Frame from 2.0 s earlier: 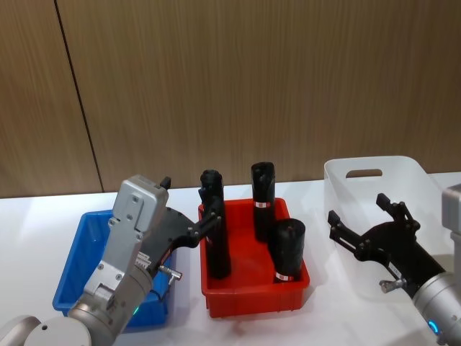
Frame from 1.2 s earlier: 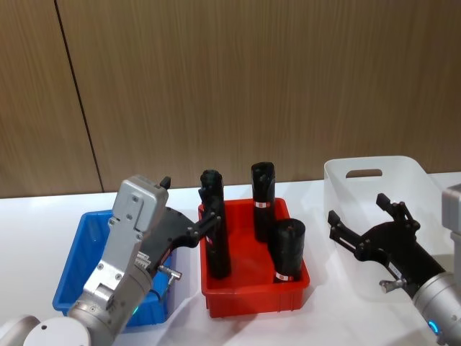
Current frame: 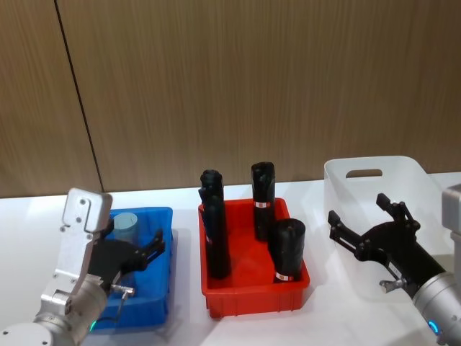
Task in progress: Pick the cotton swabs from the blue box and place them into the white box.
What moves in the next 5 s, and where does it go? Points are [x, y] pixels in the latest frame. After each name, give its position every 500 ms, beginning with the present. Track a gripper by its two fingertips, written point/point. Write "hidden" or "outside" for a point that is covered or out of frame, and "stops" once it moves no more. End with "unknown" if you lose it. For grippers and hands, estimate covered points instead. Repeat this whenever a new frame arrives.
cotton swab jar with blue lid: [120, 273] [120, 273] [120, 273] [120, 273] [120, 273] [120, 273] [119, 273] [118, 271] [115, 258] [123, 244] [146, 230]
robot's left gripper: [109, 228]/[155, 238] [97, 248]/[142, 253] [91, 259]/[134, 261] [84, 262]/[127, 264] [85, 266]/[127, 267] [86, 267]/[127, 267] [89, 266]/[129, 268] [98, 262]/[130, 265] [99, 253]/[125, 256] [101, 225]/[128, 231] [123, 206]/[149, 217]

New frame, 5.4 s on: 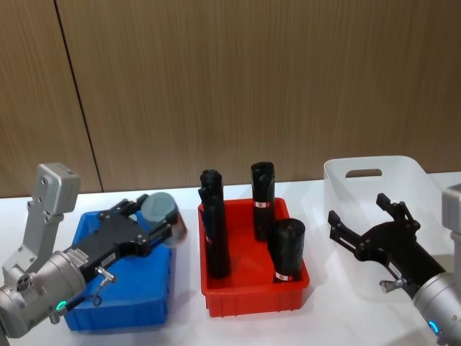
cotton swab jar with blue lid: [164, 219] [199, 230] [229, 252] [239, 264] [239, 265] stops
robot's left gripper: [147, 203]/[172, 217] [182, 209]/[203, 228] [215, 230]/[232, 253] [224, 240]/[240, 263] stops
robot's right gripper: [331, 213]/[377, 196] [331, 213]/[377, 196] [331, 213]/[377, 196] [331, 213]/[377, 196] [327, 218]/[372, 199] [311, 234]/[351, 209] [296, 260]/[327, 228] [278, 289]/[303, 251] [263, 299]/[286, 259] [244, 296]/[267, 255] [232, 292]/[254, 251]

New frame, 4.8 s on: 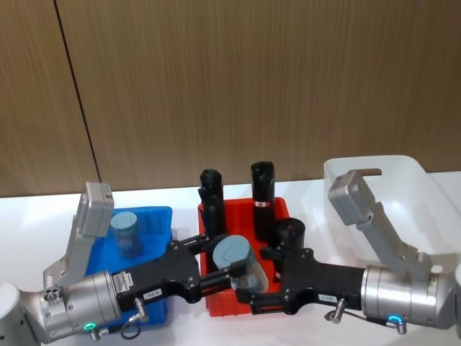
cotton swab jar with blue lid: [241, 267] [240, 267] [238, 267] [236, 269] [235, 271] [246, 265] [276, 248] [317, 224] [365, 198] [384, 194] [387, 250]
robot's right gripper: [236, 293]/[259, 252] [226, 292]/[248, 251] [219, 296]/[242, 255] [218, 296]/[240, 258] [221, 290]/[236, 264] [223, 289]/[238, 263] [248, 271]/[264, 247] [301, 237]/[319, 218] [351, 207]/[373, 194] [368, 202]/[390, 190] [369, 206]/[398, 192]

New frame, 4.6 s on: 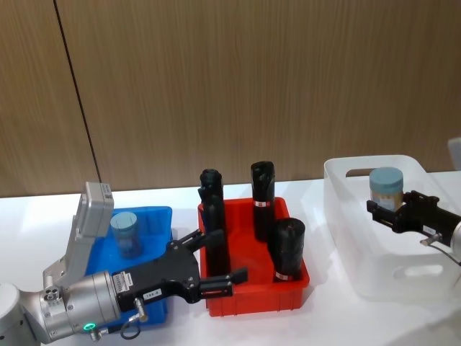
cotton swab jar with blue lid: [386, 194] [387, 265] [393, 266] [393, 266] [393, 266] hidden hidden hidden hidden hidden hidden
robot's left gripper: [222, 237]/[245, 273] [222, 237]/[245, 273] [222, 237]/[244, 273] [218, 231]/[246, 265] [211, 221]/[244, 252] [200, 211]/[238, 239] [187, 199]/[228, 224] [170, 187]/[216, 209] [166, 184]/[213, 205] stops
robot's right gripper: [369, 202]/[391, 192] [368, 206]/[400, 192] [368, 204]/[403, 189] [355, 210]/[391, 193] [339, 214]/[379, 196] [332, 214]/[376, 197] [331, 213]/[378, 196] [331, 213]/[378, 196] [331, 213]/[377, 196] [328, 216]/[374, 198] [313, 230]/[354, 209]

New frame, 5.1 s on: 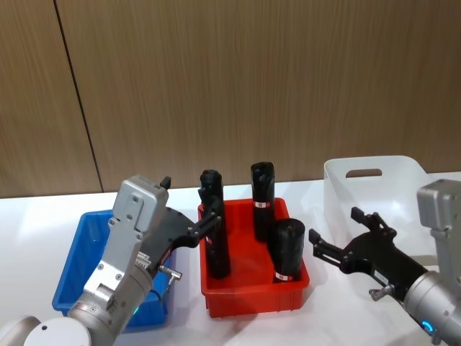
black bag roll with red label: [287, 254] [287, 254] [287, 254] [287, 254] [287, 251] [288, 240] [289, 228] [313, 193] [354, 154] [388, 145] [393, 172]
robot's right gripper: [310, 232]/[351, 210] [304, 238]/[341, 217] [292, 244]/[325, 223] [276, 245]/[308, 223] [269, 246]/[300, 224] [272, 239]/[291, 227] [275, 221]/[293, 209] [303, 169]/[323, 158] [351, 124]/[374, 115] [379, 123]/[402, 114] [383, 149]/[405, 141]

